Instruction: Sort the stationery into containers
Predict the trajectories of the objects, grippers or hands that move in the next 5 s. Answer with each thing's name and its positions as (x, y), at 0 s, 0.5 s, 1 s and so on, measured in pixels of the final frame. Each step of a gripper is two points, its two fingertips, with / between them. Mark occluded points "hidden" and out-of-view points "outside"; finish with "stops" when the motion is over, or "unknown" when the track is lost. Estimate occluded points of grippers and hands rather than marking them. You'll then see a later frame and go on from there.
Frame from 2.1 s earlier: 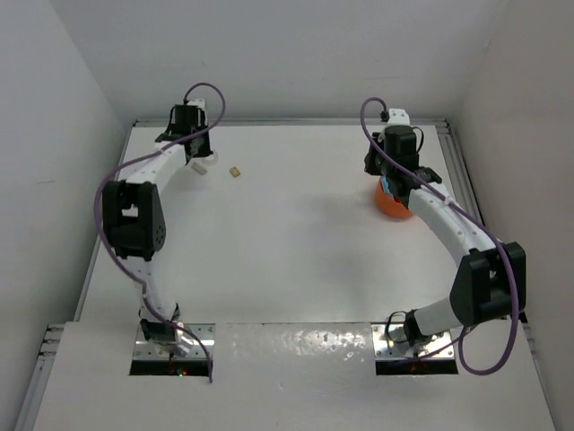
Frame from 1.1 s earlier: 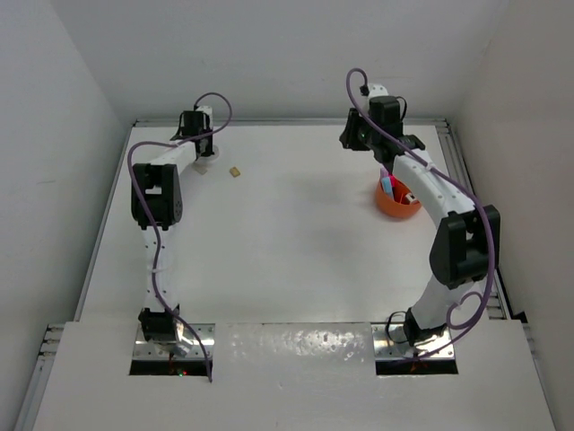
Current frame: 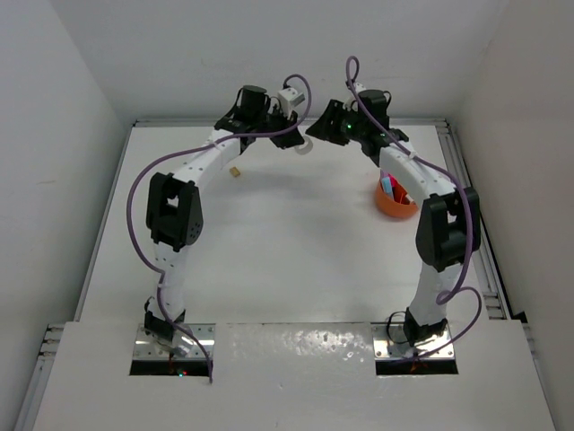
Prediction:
clear tape roll: (303, 145) (302, 145) (301, 142) (303, 140) (312, 139) (360, 135) hidden hidden hidden hidden hidden
robot's left gripper: (304, 140)/(305, 140) (304, 140)/(304, 140) (304, 137)/(304, 138) (305, 135)/(305, 135) (294, 129)/(310, 142) (287, 131)/(301, 146) (268, 149)/(287, 161) stops
robot's right gripper: (308, 130)/(317, 133) (308, 139)/(316, 143) (305, 135)/(312, 139) (306, 140)/(310, 142) (315, 140)/(317, 141) (358, 136)/(361, 135) (423, 149)/(426, 149) (421, 166)/(424, 165) (422, 164)/(425, 163) (429, 170)/(432, 169) (426, 184)/(429, 184)

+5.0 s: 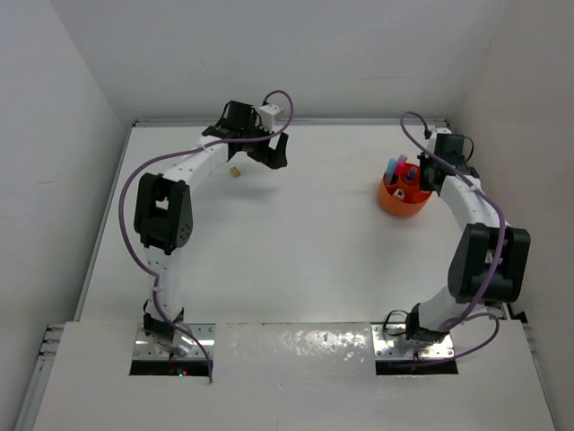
grey eraser: hidden hidden hidden hidden (199, 168) (199, 168) (200, 168) (200, 168) (200, 168) (203, 169) (270, 156)
robot's left gripper: (268, 151)/(288, 163) (268, 152)/(288, 164) (268, 153)/(288, 165) (267, 153)/(287, 165) (214, 137)/(225, 137) (186, 165)/(202, 159) (188, 169)/(199, 163) (195, 168)/(201, 165) (197, 170)/(203, 166) (207, 167)/(208, 166) (270, 154)/(270, 155)
robot's right gripper: (426, 183)/(429, 183) (427, 184)/(430, 185) (426, 184)/(429, 185) (418, 182)/(435, 187) (397, 166)/(402, 166) (368, 164)/(375, 163) (366, 157)/(373, 156) (366, 160)/(373, 159) (366, 161)/(373, 159) (364, 161)/(372, 159) (313, 142)/(321, 136)

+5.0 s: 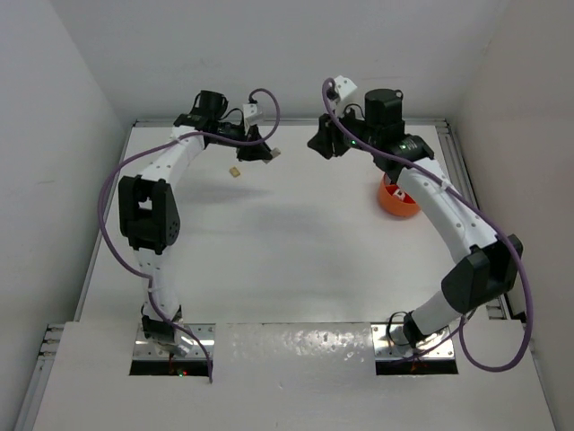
grey eraser: (272, 155) (278, 165) (278, 168) (279, 169) (314, 166) (378, 162) (423, 162) (425, 168) (427, 172) hidden hidden
robot's left gripper: (272, 154)/(272, 156) (280, 164)/(280, 166) (282, 166)/(281, 167) (283, 167)/(282, 168) (285, 154)/(280, 180) (276, 141)/(284, 160) (270, 146)/(283, 160) (266, 153)/(281, 166) (266, 153)/(282, 166) (254, 152)/(272, 159) (222, 164)/(239, 161)
robot's right gripper: (309, 143)/(316, 137) (287, 166)/(293, 159) (280, 162)/(284, 157) (282, 164)/(284, 162) (299, 159)/(299, 159) (401, 140)/(402, 140) (426, 158)/(426, 158) (427, 164)/(427, 164) (423, 168)/(430, 167) (420, 166)/(433, 164) (412, 165)/(427, 165)

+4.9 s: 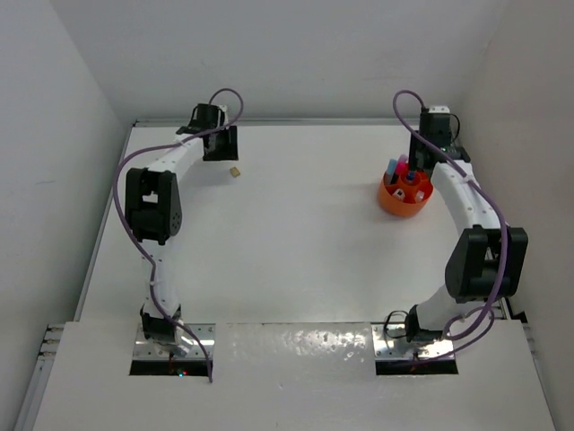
small tan eraser: (235, 171) (235, 171) (235, 171) (234, 171) (260, 162) (300, 154) (300, 154) (299, 154) (299, 153) (346, 143) hidden
robot's left gripper: (225, 159)/(238, 158) (224, 174)/(237, 170) (227, 173)/(243, 169) (232, 172)/(236, 171) (256, 165)/(260, 166) (299, 156)/(301, 159) (301, 155)/(302, 158) (299, 153)/(301, 156) (298, 152)/(300, 155) (291, 148)/(300, 166) (281, 152)/(292, 168)
robot's right gripper: (420, 163)/(434, 164) (408, 163)/(422, 163) (407, 165)/(422, 165) (407, 167)/(421, 166) (368, 164)/(383, 159) (307, 143)/(317, 142) (297, 146)/(306, 147) (297, 148)/(305, 149) (300, 150)/(301, 150) (339, 142)/(340, 142) (427, 159)/(428, 158)

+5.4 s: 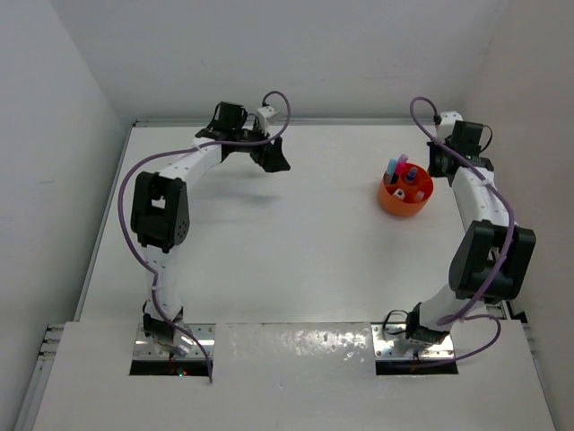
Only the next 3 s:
robot's left gripper: (278, 152)/(290, 166) (277, 151)/(290, 166) (276, 151)/(289, 165) (276, 151)/(289, 165) (276, 149)/(289, 164) (235, 132)/(258, 143) (170, 217)/(201, 224)
robot's right gripper: (432, 166)/(433, 166) (422, 169)/(423, 168) (422, 164)/(423, 164) (418, 165)/(423, 165) (415, 162)/(433, 163) (448, 189)/(476, 209) (448, 230)/(470, 258)

